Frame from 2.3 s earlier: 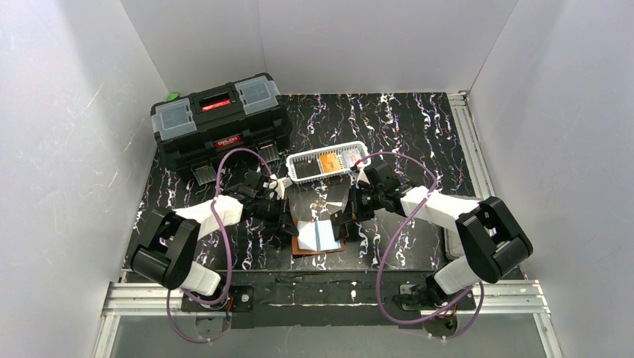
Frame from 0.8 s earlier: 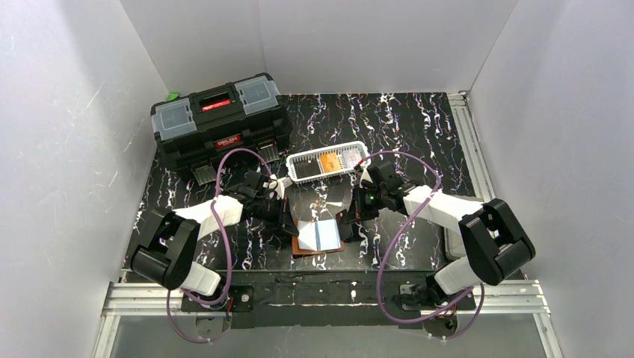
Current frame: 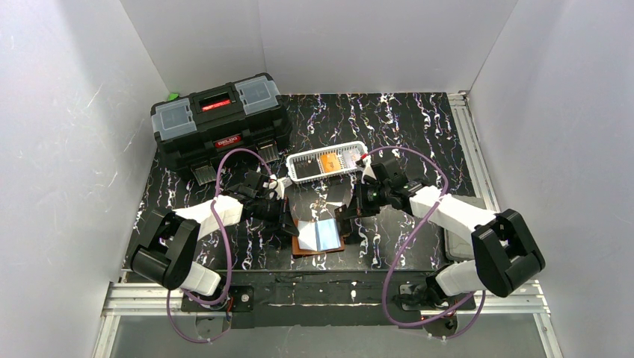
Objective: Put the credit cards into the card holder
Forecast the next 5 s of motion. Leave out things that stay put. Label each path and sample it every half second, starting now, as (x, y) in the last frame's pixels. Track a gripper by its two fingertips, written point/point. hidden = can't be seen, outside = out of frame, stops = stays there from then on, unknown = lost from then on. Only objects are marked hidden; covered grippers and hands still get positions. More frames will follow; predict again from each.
black credit card: (343, 221) (341, 222) (341, 223) (341, 223) (340, 223) (341, 224) (339, 226) (336, 228) (330, 229) (324, 230) (318, 230)
right gripper: (344, 216)/(347, 218) (342, 218)/(345, 220) (342, 220)/(345, 222) (343, 221)/(346, 222) (341, 220)/(344, 222) (342, 221)/(345, 223) (340, 223)/(343, 225) (337, 225)/(340, 227) (331, 225)/(334, 227) (325, 225)/(328, 227) (320, 224)/(323, 226)

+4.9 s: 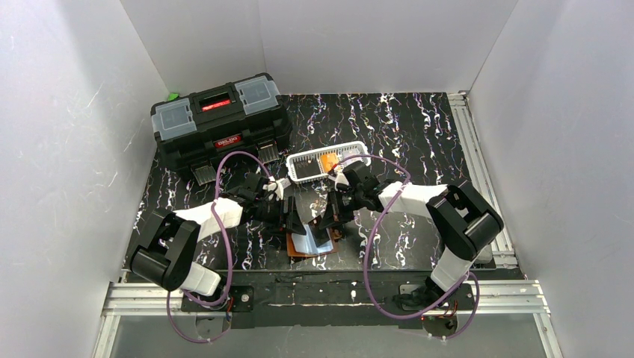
black credit card: (319, 230) (314, 227) (319, 225) (332, 226) (334, 232) (335, 235) (337, 238) (340, 238) (344, 239) (340, 245) (339, 245)
right gripper: (321, 225)/(324, 227) (316, 221)/(319, 223) (321, 219)/(324, 221) (334, 221)/(336, 223) (336, 227)/(339, 229) (337, 230)/(340, 232) (339, 233)/(342, 235) (342, 233)/(345, 235) (345, 233)/(348, 235) (341, 239)/(344, 241) (340, 239)/(343, 241)

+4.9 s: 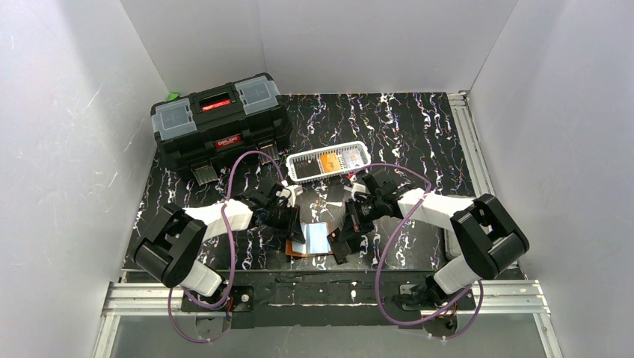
black credit card: (339, 245) (339, 245) (340, 245) (338, 247) (334, 244) (326, 240) stops
right gripper: (340, 239)/(343, 241) (340, 239)/(343, 241) (341, 239)/(344, 241) (339, 241)/(342, 243) (335, 238)/(338, 240) (326, 234)/(329, 236) stops

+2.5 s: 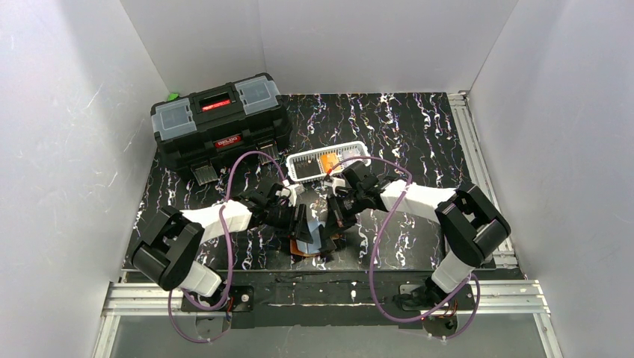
left gripper: (312, 242)/(309, 238) (311, 242)/(308, 238) (309, 241)/(306, 238) (308, 240)/(304, 238) (306, 240)/(303, 238) (305, 239)/(301, 238) (303, 238)/(300, 237) (302, 238)/(298, 237) stops

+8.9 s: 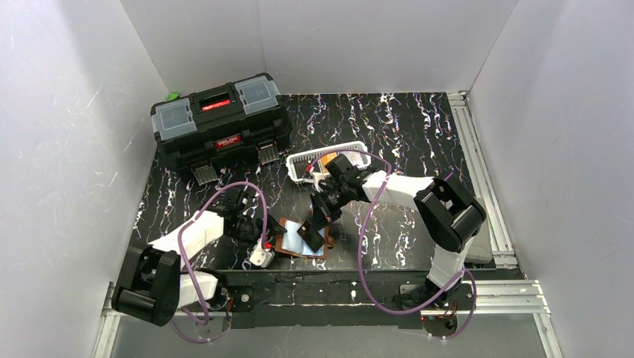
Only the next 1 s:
black credit card: (311, 236) (316, 240) (321, 244)

